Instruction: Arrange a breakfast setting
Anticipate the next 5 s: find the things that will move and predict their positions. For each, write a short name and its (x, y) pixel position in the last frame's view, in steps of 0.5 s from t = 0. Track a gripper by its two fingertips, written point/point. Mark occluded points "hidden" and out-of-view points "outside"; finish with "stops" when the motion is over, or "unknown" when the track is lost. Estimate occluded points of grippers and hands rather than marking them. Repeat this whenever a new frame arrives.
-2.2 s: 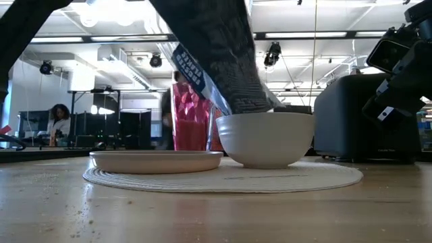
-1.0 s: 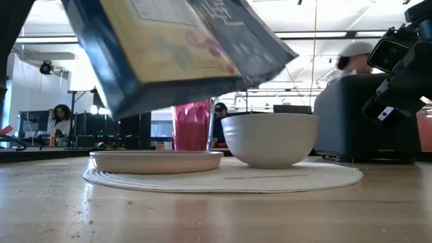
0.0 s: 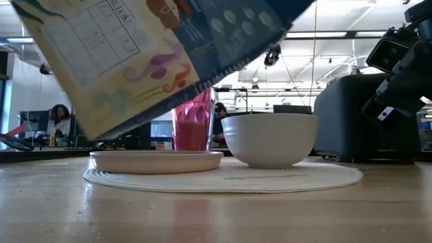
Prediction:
blue and yellow cereal box: (152, 37) (159, 44) (170, 39) (180, 33) (185, 32) (183, 31) (185, 26) (192, 20) (199, 14) (196, 15) (192, 17)
robot's right gripper: (393, 91)/(384, 102) (390, 91)/(381, 102) (371, 94)/(364, 103) (360, 68)/(355, 80) (358, 68)/(355, 81) (353, 67)/(352, 80) (357, 24)/(347, 51) (322, 33)/(314, 55) (309, 29)/(304, 48) outside/(296, 4) outside

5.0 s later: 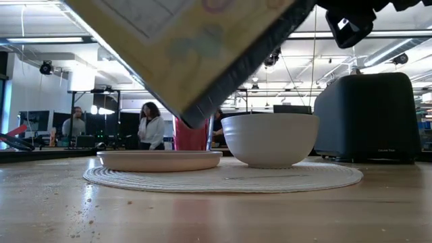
blue and yellow cereal box: (192, 17) (199, 37) (196, 32) (176, 34) (157, 36) (144, 34) (153, 21) (161, 26) (168, 31) (173, 22) (185, 10)
robot's right gripper: outside outside outside (353, 11)/(341, 32) (376, 48)/(367, 59) stops

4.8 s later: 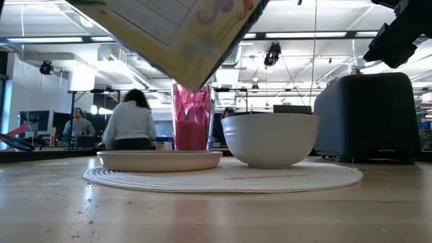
blue and yellow cereal box: (175, 3) (199, 20) (236, 24) (209, 12) (207, 7) (209, 3) (184, 3) (200, 23) (214, 47) (209, 59) (210, 55)
white bowl: (270, 140) (270, 140) (295, 140) stops
robot's right gripper: (376, 49)/(368, 59) (346, 17)/(341, 30) outside outside/(337, 29) outside outside outside outside (381, 18)/(357, 54) (368, 16)/(345, 58) outside/(333, 45)

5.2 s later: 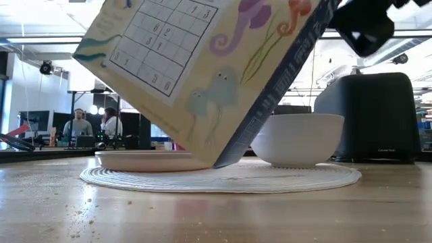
blue and yellow cereal box: (213, 51) (213, 61) (224, 66) (226, 68) (229, 68) (221, 65) (209, 61) (206, 60) (203, 58) (203, 30) (221, 24)
shallow beige plate: (158, 161) (159, 161) (164, 162) (168, 163) (169, 163) (169, 163) (165, 162) stops
round woven placemat: (221, 175) (223, 175) (237, 177) (243, 177) (244, 177) (244, 177) (237, 177) stops
robot's right gripper: outside/(319, 20) outside/(318, 17) outside/(340, 14) outside/(378, 4) outside/(341, 0) outside/(327, 26) (322, 14)/(313, 44) (317, 23)/(313, 36) (311, 26)/(310, 30) outside outside

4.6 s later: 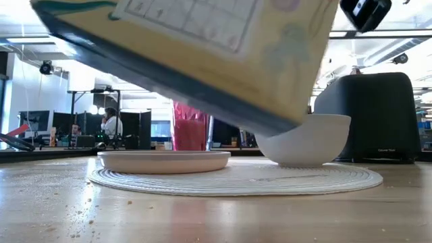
blue and yellow cereal box: (203, 24) (226, 24) (206, 20) (210, 25) (215, 29) (286, 35) (339, 49) (360, 40) (371, 17) stops
robot's left gripper: outside outside outside outside outside outside outside (182, 24)/(180, 3) (228, 50)/(233, 33) (277, 81)/(285, 71) (309, 82)/(314, 77)

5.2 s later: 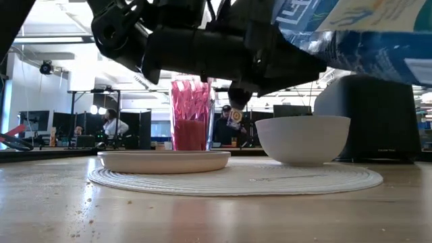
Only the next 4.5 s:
blue and yellow cereal box: (375, 17) (380, 7) (383, 1) (377, 4) (373, 7) (367, 11) (361, 15) (360, 20) (359, 26) (358, 30)
robot's left gripper: (318, 71)/(323, 64) (383, 27)/(390, 18) (419, 4)/(420, 4) (409, 6)/(409, 6) outside outside outside outside outside outside

